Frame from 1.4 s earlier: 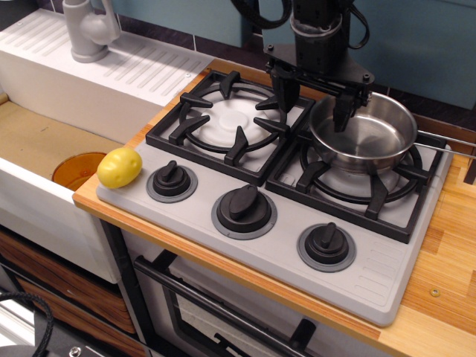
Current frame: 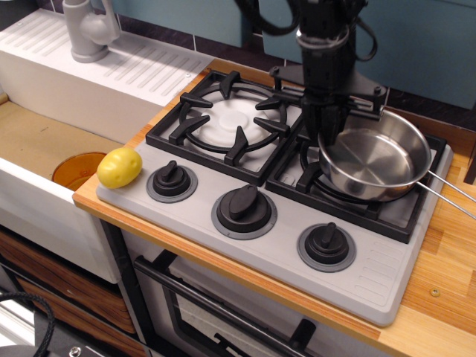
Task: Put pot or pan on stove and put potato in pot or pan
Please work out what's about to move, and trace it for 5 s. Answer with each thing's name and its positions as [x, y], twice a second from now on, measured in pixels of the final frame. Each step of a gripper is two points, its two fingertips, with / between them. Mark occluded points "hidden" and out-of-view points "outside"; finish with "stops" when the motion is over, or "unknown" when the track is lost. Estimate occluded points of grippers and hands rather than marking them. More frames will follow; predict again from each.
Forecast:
small steel pan with wire handle: [375, 155] [378, 132] [346, 97] [270, 69] [231, 53] [220, 48] [216, 59] [198, 80] [201, 81] stops
black robot gripper: [315, 144]/[328, 146] [316, 118]/[331, 119] [287, 81]/[300, 82] [218, 54]/[228, 54] [187, 35]/[197, 36] [178, 32]/[188, 34] [183, 36]/[199, 41] [186, 42]/[215, 54] [182, 43]/[218, 59] [169, 40]/[207, 58] [135, 66]/[173, 87]

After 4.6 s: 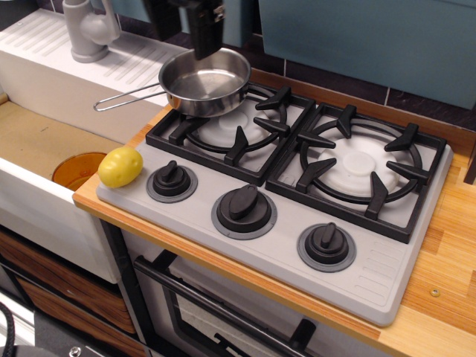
yellow toy potato: [120, 167] [120, 167] [120, 167] [120, 167] [120, 167] [120, 167] [119, 167] [119, 166] [122, 168] [127, 171] [135, 152]
black robot gripper: [167, 39]/[205, 58] [124, 71]/[161, 92] [92, 89]/[127, 112] [91, 99]/[129, 125] [82, 120]/[124, 148] [78, 135]/[119, 161] [81, 147]/[122, 170] [93, 151]/[133, 174] [100, 163]/[138, 183] [107, 182]/[139, 199] [113, 166]/[143, 178]

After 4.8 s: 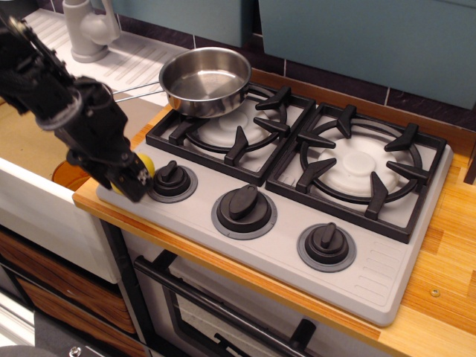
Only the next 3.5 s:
yellow toy potato: [132, 173] [138, 119] [144, 65] [160, 41] [204, 40] [189, 84] [188, 89] [186, 90]
black robot gripper: [111, 187]/[141, 200] [117, 134]/[146, 145] [124, 82]/[150, 90] [142, 59]/[168, 65] [186, 56]/[211, 62] [176, 59]/[212, 67] [151, 48]/[192, 58] [127, 26]/[173, 38]

